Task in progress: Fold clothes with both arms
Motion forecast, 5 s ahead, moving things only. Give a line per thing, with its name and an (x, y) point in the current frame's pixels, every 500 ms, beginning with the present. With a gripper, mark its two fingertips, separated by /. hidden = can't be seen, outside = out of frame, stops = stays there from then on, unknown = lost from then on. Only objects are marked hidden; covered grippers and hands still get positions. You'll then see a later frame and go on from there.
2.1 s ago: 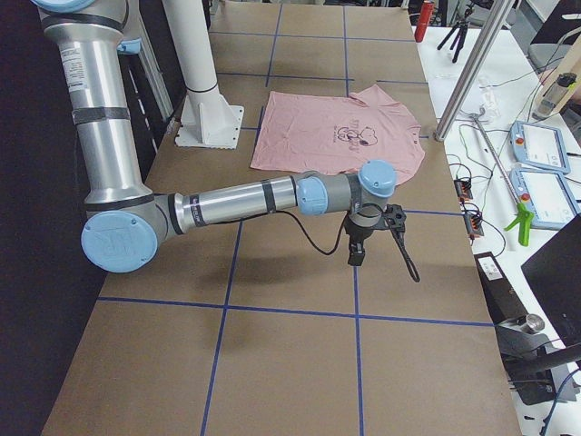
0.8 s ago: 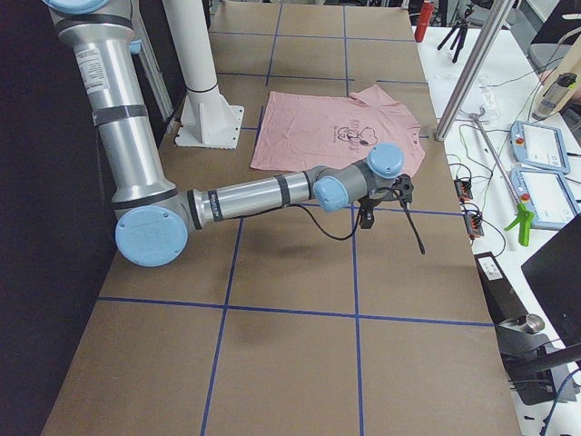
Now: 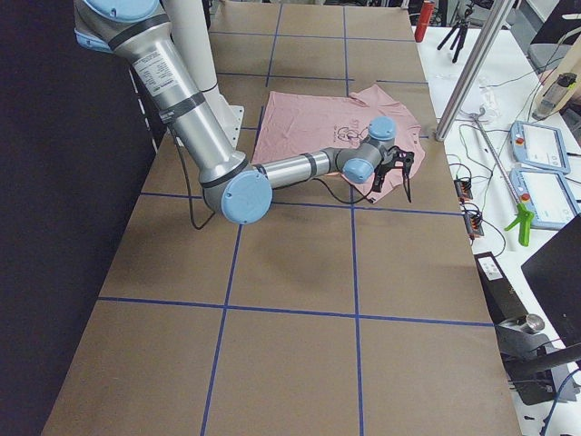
robot's left gripper: outside outside outside outside outside outside outside outside (361, 33)/(359, 39) (372, 64)/(371, 72) (372, 80)/(371, 87)
robot's right gripper: (383, 175)/(379, 191) (382, 184)/(378, 197) (380, 191)/(375, 203) (377, 197)/(373, 206) (376, 198)/(376, 199) (383, 172)/(383, 173) (381, 153)/(381, 154) (381, 144)/(378, 155) (391, 130)/(385, 149) (382, 134)/(376, 154) (381, 136)/(375, 157)

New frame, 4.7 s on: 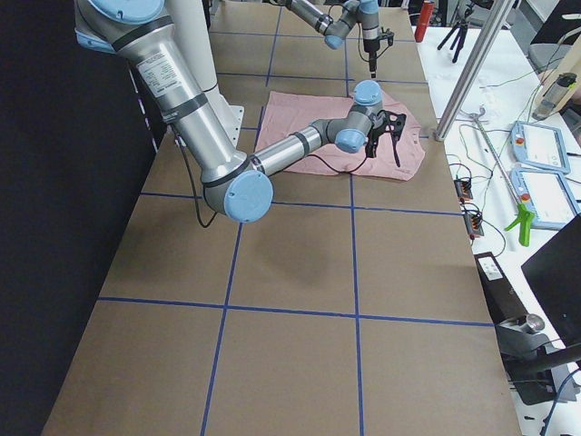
robot's left gripper: (373, 70)/(372, 78) (372, 83)/(371, 89) (373, 88)/(373, 89) (376, 91)/(376, 91) (375, 106)/(375, 106) (380, 108)/(380, 108) (380, 105)/(381, 109) (368, 93)/(368, 98) (350, 78)/(349, 82) stops
robot's right gripper: (381, 135)/(374, 155) (381, 137)/(375, 158) (381, 138)/(375, 159) (380, 138)/(375, 159) (380, 140)/(375, 161) (380, 140)/(375, 161) (380, 140)/(375, 160) (365, 131)/(358, 150) (310, 131)/(299, 148) (272, 146)/(261, 160) (264, 154)/(253, 166)

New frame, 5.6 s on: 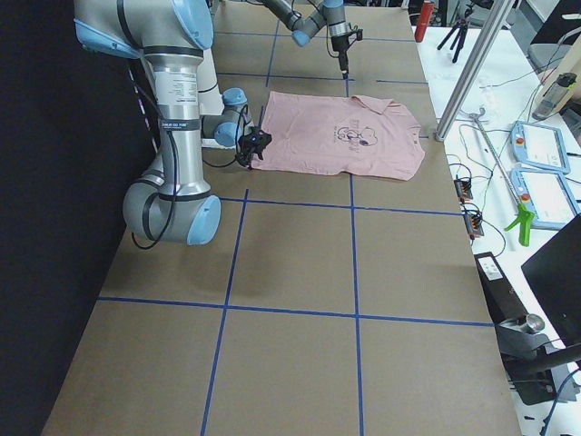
pink T-shirt: (340, 135) (340, 135) (340, 135) (340, 135) (340, 135) (340, 135) (338, 135) (332, 134) (327, 133) (335, 133) (348, 134)
robot's left gripper: (346, 76)/(345, 80) (346, 76)/(345, 80) (346, 76)/(346, 79) (318, 78)/(320, 81) (279, 86)/(282, 91) (271, 91)/(274, 98) (270, 94)/(272, 98) (269, 92)/(269, 93) (252, 87)/(252, 87) (279, 83)/(279, 83) (328, 85)/(328, 85)
robot's right gripper: (261, 160)/(251, 170) (257, 162)/(251, 168) (254, 161)/(253, 161) (254, 156)/(254, 156) (255, 154)/(255, 154) (257, 152)/(257, 152) (257, 152)/(256, 152) (256, 151)/(256, 152) (247, 152)/(247, 152) (280, 147)/(280, 147) (337, 152)/(337, 153)

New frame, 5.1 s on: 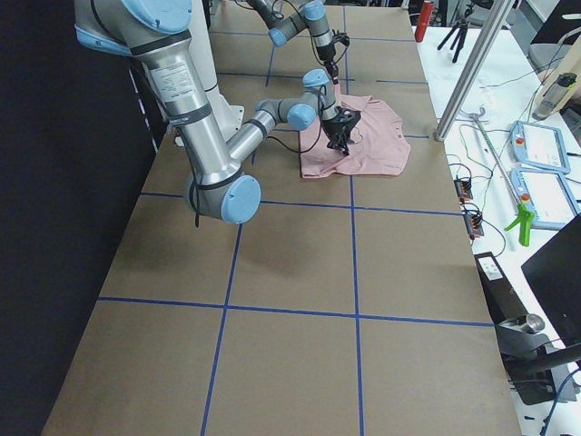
pink T-shirt: (350, 134) (353, 135) (357, 135) (358, 135) (358, 135) (358, 135) (358, 135) (358, 135) (358, 135) (358, 135) (335, 144)
robot's left gripper: (333, 85)/(334, 85) (354, 84)/(355, 84) (365, 89)/(365, 89) (368, 94)/(368, 94) (369, 93)/(370, 94) (365, 90)/(368, 92) (364, 87)/(365, 88) stops
robot's right gripper: (344, 153)/(344, 154) (377, 157)/(377, 157) (386, 161)/(386, 161) (388, 167)/(388, 168) (390, 163)/(387, 167) (368, 149)/(359, 164) (335, 160)/(323, 175) (328, 167)/(318, 179) (326, 172)/(320, 179) (320, 175)/(320, 175) (284, 168)/(284, 168)

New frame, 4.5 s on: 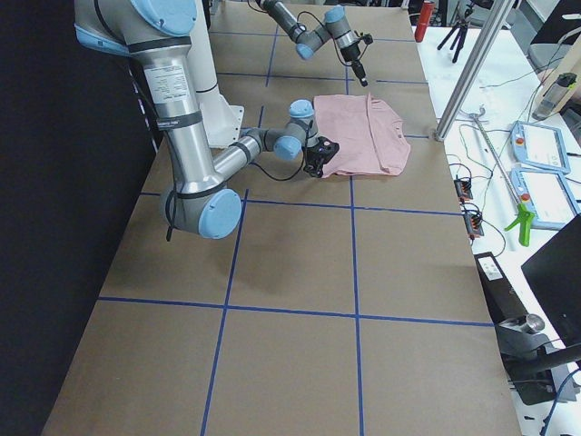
pink T-shirt: (358, 135) (334, 145) (318, 150) (307, 153) (298, 156) (298, 156) (298, 156) (298, 156) (298, 156) (307, 149) (318, 141)
robot's left gripper: (364, 86)/(365, 87) (362, 85)/(364, 85) (354, 83)/(356, 83) (339, 85)/(342, 84) (314, 86)/(317, 87) (301, 92)/(306, 95) (296, 101)/(301, 105) (296, 104)/(300, 108) (297, 106)/(300, 109) (300, 106)/(300, 107) (325, 92)/(325, 92)
robot's right gripper: (319, 175)/(319, 175) (282, 167)/(282, 167) (233, 154)/(233, 154) (239, 141)/(229, 152) (293, 136)/(279, 154) (325, 148)/(312, 167) stops

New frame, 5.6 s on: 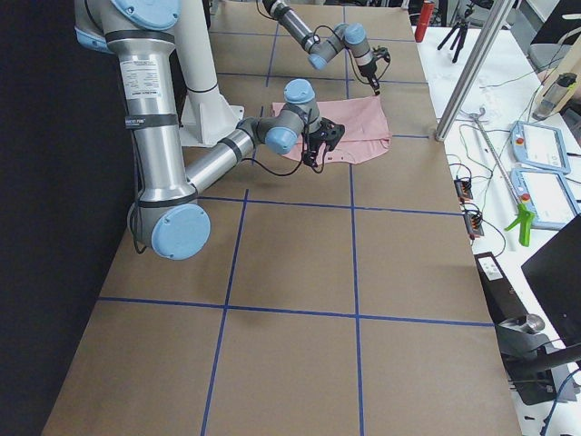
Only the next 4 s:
robot's left gripper: (376, 95)/(376, 95) (384, 91)/(385, 93) (369, 84)/(372, 88) (366, 84)/(369, 87) (366, 84)/(369, 88) (365, 84)/(369, 88) (365, 85)/(368, 88) (360, 86)/(364, 89) (322, 87)/(326, 89)
robot's right gripper: (329, 146)/(316, 166) (319, 135)/(308, 154) (291, 122)/(280, 139) (288, 125)/(276, 139) (291, 130)/(280, 142) (290, 134)/(283, 142) (286, 139)/(286, 140) (286, 138)/(285, 138) (281, 134)/(281, 135)

